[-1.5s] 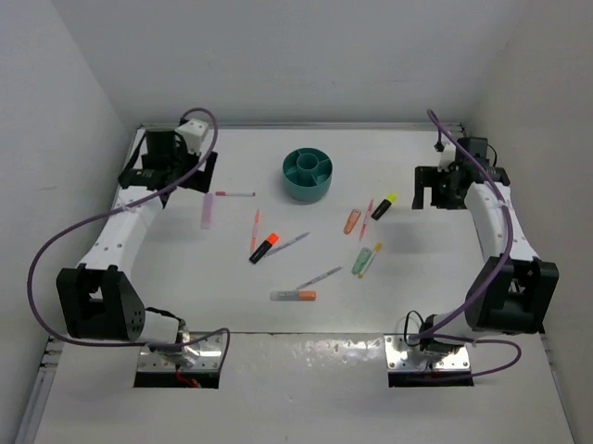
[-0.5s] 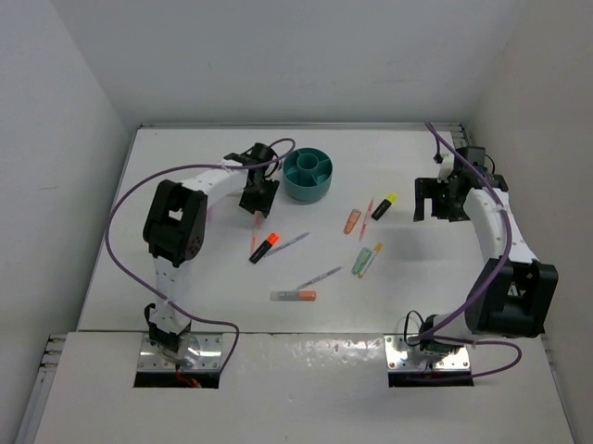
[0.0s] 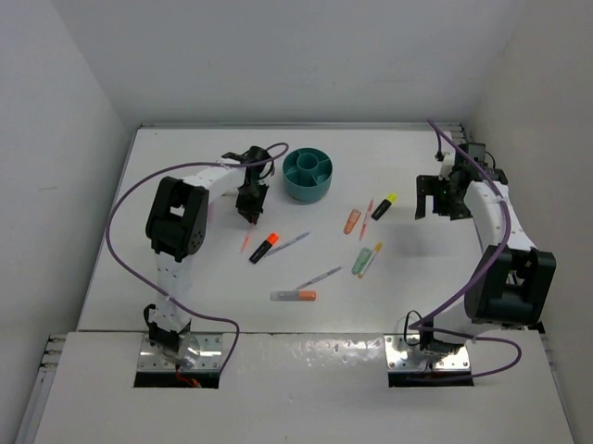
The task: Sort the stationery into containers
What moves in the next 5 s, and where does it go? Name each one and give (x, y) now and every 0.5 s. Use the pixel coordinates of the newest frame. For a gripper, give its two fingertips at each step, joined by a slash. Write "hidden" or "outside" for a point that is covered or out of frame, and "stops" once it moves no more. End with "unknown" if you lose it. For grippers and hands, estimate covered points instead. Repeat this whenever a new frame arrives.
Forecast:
orange pen: (249, 234) (269, 183) (290, 133) (309, 129) (311, 141) (314, 161) stops
pink-orange pen: (366, 219) (366, 219) (366, 219) (366, 219) (366, 219) (366, 219) (366, 219) (367, 220) (368, 220) (363, 204) (338, 148)
robot's left gripper: (253, 222)/(255, 223) (255, 215)/(258, 215) (286, 107)/(287, 109) (313, 119)/(314, 121) (313, 129)/(315, 130) (299, 131)/(309, 140) (266, 111)/(281, 122) (254, 124)/(269, 133) (240, 123)/(256, 131) (212, 125)/(230, 132) (180, 137)/(210, 138)
robot's right gripper: (417, 217)/(450, 218) (415, 213)/(448, 214) (411, 207)/(441, 209) (404, 196)/(432, 199) (391, 185)/(418, 187) (368, 193)/(383, 197) (366, 202)/(374, 205) (365, 210)/(372, 212) (369, 214)/(373, 215) (367, 213)/(368, 214) (355, 108)/(357, 108)

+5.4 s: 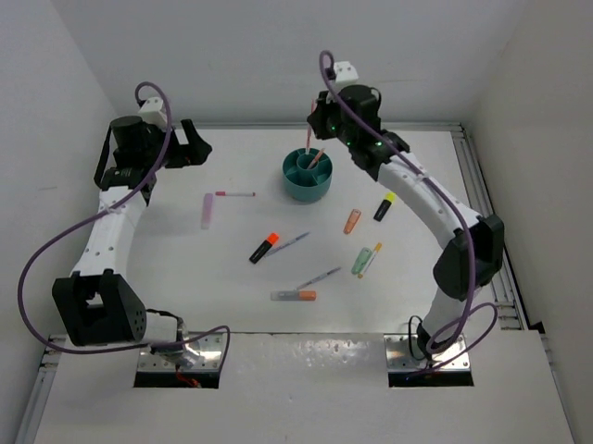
pink-orange pen: (309, 128) (310, 139) (310, 150) (310, 156) (309, 156) (309, 156) (309, 156) (309, 156) hidden (309, 156) (309, 156)
blue-grey pen: (288, 243) (288, 243) (288, 243) (288, 243) (288, 243) (288, 243) (288, 243) (290, 245) (324, 212) (310, 147) (305, 134)
robot's left gripper: (180, 148)/(209, 147) (176, 153)/(207, 153) (187, 172)/(215, 176) (212, 180)/(237, 194) (291, 224)/(298, 239) (293, 231)/(298, 243) (291, 239)/(295, 249) (296, 245)/(297, 248) (327, 229)/(328, 231) (291, 110)/(294, 112) (307, 130)/(309, 132)
robot's right gripper: (312, 116)/(314, 116) (315, 122)/(316, 122) (315, 143)/(316, 143) (307, 150)/(328, 146) (406, 152)/(422, 153) (424, 188)/(439, 191) (424, 190)/(437, 194) (422, 192)/(436, 195) (418, 193)/(431, 196) (400, 191)/(411, 192) (390, 195)/(401, 195)

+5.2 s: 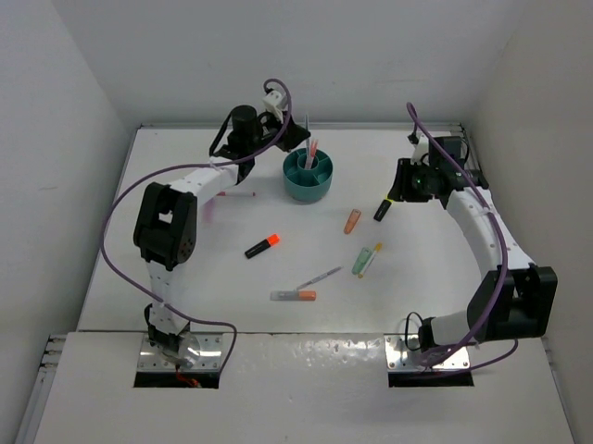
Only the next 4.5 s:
blue-grey pen: (308, 138) (308, 157) (308, 159) (309, 159) (309, 159) (309, 159) (309, 159) hidden hidden (309, 159)
purple-grey pen: (319, 277) (319, 277) (319, 277) (319, 277) (320, 279) (324, 285) (325, 283) (308, 222) (304, 170) (301, 132)
robot's left gripper: (308, 131)/(310, 133) (304, 139)/(315, 146) (266, 111)/(279, 118) (188, 135)/(203, 135) (165, 153)/(180, 152) (161, 159)/(176, 158) (158, 162)/(173, 160) (151, 155)/(173, 152) (159, 142)/(186, 140) (163, 138)/(190, 135)
robot's right gripper: (389, 196)/(399, 196) (363, 210)/(373, 207) (337, 251)/(343, 242) (316, 270)/(317, 263) (313, 285)/(312, 275) (314, 287)/(313, 278) (314, 283)/(314, 282) (297, 221)/(298, 220) (302, 127)/(304, 126) (305, 119)/(306, 118)

